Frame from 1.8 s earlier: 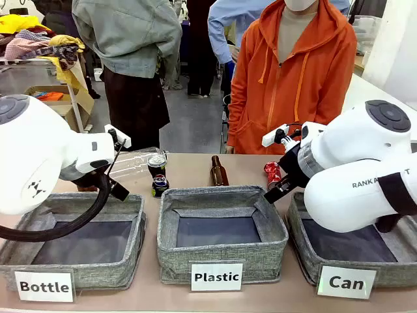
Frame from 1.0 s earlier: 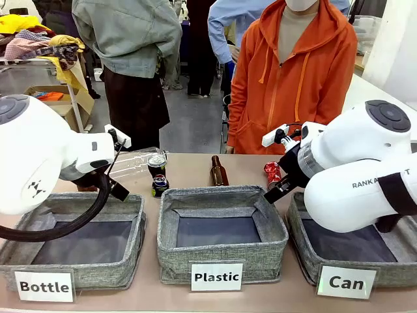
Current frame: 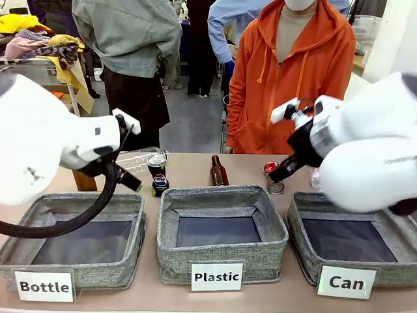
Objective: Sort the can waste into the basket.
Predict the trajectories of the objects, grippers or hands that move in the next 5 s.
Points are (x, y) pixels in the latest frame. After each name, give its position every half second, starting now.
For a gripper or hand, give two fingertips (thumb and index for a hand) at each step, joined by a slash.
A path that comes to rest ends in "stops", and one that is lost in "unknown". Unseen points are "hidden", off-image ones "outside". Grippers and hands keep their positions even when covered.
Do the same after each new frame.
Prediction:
large clear plastic bottle: (133, 164) (133, 164) (133, 164) (133, 164) (133, 164) (133, 164) (133, 164) (141, 141) (193, 146) (209, 190) (225, 233)
hand on the left: (231, 155)/(227, 157) (232, 155)/(228, 157) (234, 154)/(230, 157) (239, 153)/(235, 157) (234, 153)/(230, 156) (188, 137)/(184, 136) (158, 155)/(131, 152) (157, 138)/(140, 132) (206, 131)/(184, 132) (225, 123)/(215, 126) (245, 115)/(245, 121)
robot's left gripper: (138, 189)/(115, 174) (98, 160)/(80, 160) outside outside stops
robot's right gripper: (290, 161)/(268, 177) (333, 131)/(334, 130) (410, 151)/outside (410, 151)/(414, 125) (415, 153)/outside (399, 149)/(392, 128) (316, 152)/(287, 148) (317, 154)/(288, 155) (308, 158)/(279, 157) (319, 164)/(294, 154) (367, 173)/(345, 154)

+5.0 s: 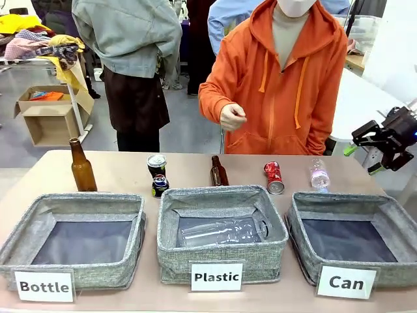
crushed red can: (274, 177) (274, 177) (274, 177) (274, 177) (275, 178) (278, 175) (302, 154) (351, 158) (387, 184) (404, 203) (368, 229)
brown glass bottle: (219, 175) (219, 175) (219, 175) (219, 175) (219, 175) (219, 175) (219, 174) (216, 170) (195, 148) (151, 136) (98, 203)
hand on the left: (245, 115)/(245, 121) (230, 133)/(228, 137) (214, 151)/(211, 154) (211, 155)/(207, 158) (214, 155)/(210, 158) (202, 144)/(197, 144) (211, 151)/(201, 154) (218, 152)/(208, 157) (201, 134)/(191, 135) (165, 123)/(154, 122) (118, 171)/(121, 174)
robot's right gripper: (367, 173)/(345, 154) (337, 166)/(314, 151) (302, 171)/(275, 165) (287, 179)/(262, 177) (273, 183)/(271, 183) (275, 182)/(272, 182) (296, 157)/(288, 157) (342, 159)/(337, 160) (396, 212)/(399, 215) (403, 216)/(405, 221) (395, 202)/(401, 216)

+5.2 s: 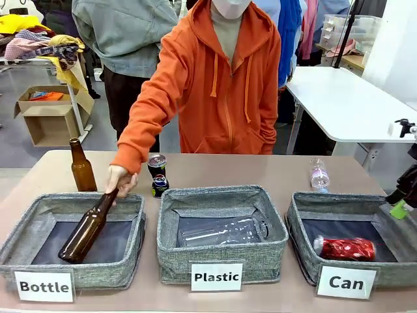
brown glass bottle: (87, 230) (92, 237) (96, 237) (101, 237) (104, 237) stops
small water bottle with blue cap: (319, 176) (319, 176) (319, 176) (319, 176) (319, 176) (319, 176) (319, 176) (313, 173) (301, 169) (272, 170) (231, 190)
hand on the left: (108, 193)/(120, 195) (106, 176)/(99, 190) (143, 168)/(138, 178) (180, 160)/(176, 166) (210, 153)/(207, 156) (208, 153)/(204, 156) (212, 154)/(208, 157) (217, 155)/(214, 158) (222, 155)/(218, 158) (226, 154)/(222, 157) (229, 152)/(227, 155)
hand on the right: outside outside outside outside outside outside (275, 155)/(280, 158) (279, 155)/(284, 160) (285, 156)/(291, 163) (269, 162)/(274, 170) (231, 176)/(236, 186)
robot's left gripper: outside outside outside outside outside outside outside outside outside/(5, 159) (43, 164)/(60, 163) (45, 154)/(61, 155)
robot's right gripper: (388, 203)/(392, 214) (385, 197)/(389, 208) (378, 192)/(382, 200) (369, 152)/(400, 137) (371, 143)/(407, 118) (372, 140)/(410, 116) stops

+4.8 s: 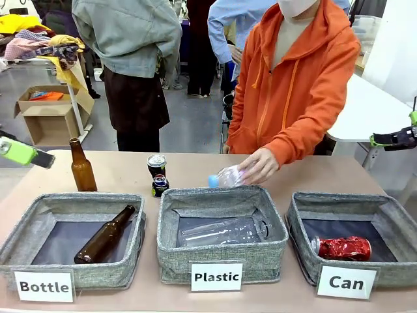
black Pepsi can: (158, 176) (158, 176) (158, 176) (158, 176) (158, 176) (158, 176) (160, 175) (161, 173) (162, 172) (146, 167) (94, 168)
small water bottle with blue cap: (237, 175) (222, 212) (226, 216) stops
hand on the left: (228, 153)/(225, 156) (231, 150)/(229, 154) (221, 153)/(218, 156) (211, 153)/(207, 156) (210, 153)/(206, 156) (210, 153)/(207, 156) (213, 152)/(210, 156) (216, 152)/(213, 155) (219, 152)/(216, 155) (185, 144)/(182, 145) (124, 136)/(115, 133)
hand on the right: (238, 168)/(242, 178) (220, 187)/(227, 197) (261, 132)/(258, 136) outside outside outside outside outside outside outside outside
robot's left gripper: (33, 159)/(53, 161) (94, 145)/(97, 138) (126, 162)/(121, 142) (139, 178)/(130, 159) (142, 169)/(132, 150) (152, 174)/(140, 157) (163, 181)/(151, 166) (172, 174)/(164, 165) (172, 176)/(166, 169) (171, 165)/(169, 163) (120, 187)/(120, 187)

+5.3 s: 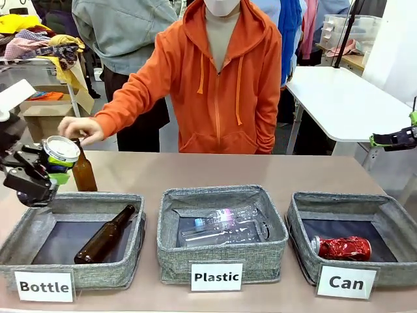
black Pepsi can: (49, 171) (52, 170) (39, 153) hidden hidden hidden hidden (231, 141) (323, 171) (345, 181) (348, 189)
brown glass bottle: (83, 168) (89, 162) (86, 176) (63, 228) (77, 236) (78, 235) (81, 236) stops
hand on the left: (81, 143)/(63, 135) (78, 138)/(69, 136) (74, 141)/(71, 152) (83, 190)/(73, 196) (102, 185)/(92, 181) (154, 134)/(151, 133) (201, 148)/(197, 148) (208, 151)/(205, 154) outside outside outside
robot's left gripper: (80, 184)/(80, 184) (80, 182)/(80, 182) (42, 160)/(42, 160) outside outside outside (99, 134)/(99, 134) (279, 146)/(279, 146) (352, 190)/(352, 190) (362, 199)/(362, 199) (366, 204)/(364, 199)
robot's right gripper: (373, 141)/(410, 117) (373, 141)/(410, 117) (373, 141)/(410, 117) (373, 141)/(410, 117) (373, 141)/(410, 117) (373, 141)/(410, 117) (372, 141)/(410, 117) outside outside outside outside

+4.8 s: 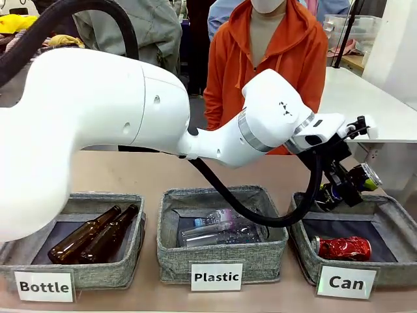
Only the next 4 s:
crushed red can: (341, 248) (341, 248) (348, 252) (352, 256) stops
black Pepsi can: (347, 186) (349, 194) (339, 230) stops
robot's left gripper: (365, 209)/(359, 193) (366, 204)/(359, 185) (368, 202)/(360, 182) (359, 189)/(352, 173) (266, 145)/(265, 142) (103, 115)/(113, 126) (47, 138)/(64, 153) (51, 130)/(69, 146) (51, 131)/(68, 147)
robot's right gripper: outside outside outside outside outside (327, 150)/(337, 131) (312, 156)/(309, 126) stops

